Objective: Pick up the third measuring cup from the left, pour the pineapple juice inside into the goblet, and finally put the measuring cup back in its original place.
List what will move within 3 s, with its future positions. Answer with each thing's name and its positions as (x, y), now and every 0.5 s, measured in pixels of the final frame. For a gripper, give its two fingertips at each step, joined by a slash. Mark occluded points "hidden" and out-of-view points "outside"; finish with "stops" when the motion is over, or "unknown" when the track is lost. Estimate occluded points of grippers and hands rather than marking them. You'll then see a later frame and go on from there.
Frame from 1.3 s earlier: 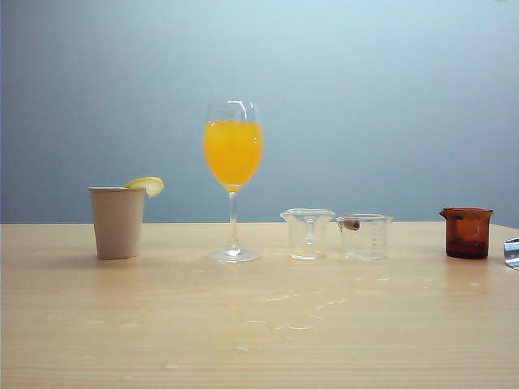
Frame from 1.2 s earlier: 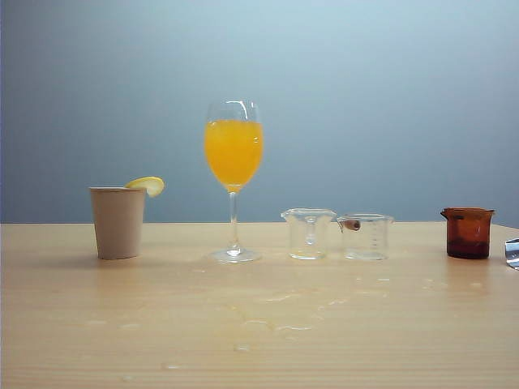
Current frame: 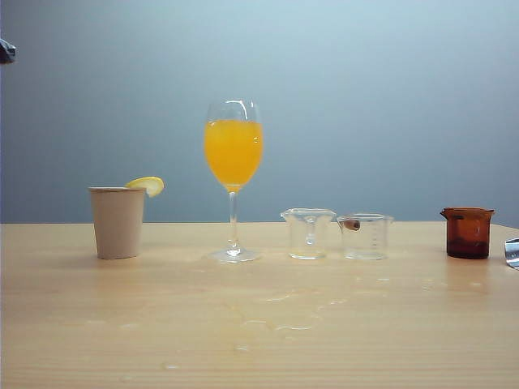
robot's left gripper: (25, 59)/(25, 59) outside outside outside stops

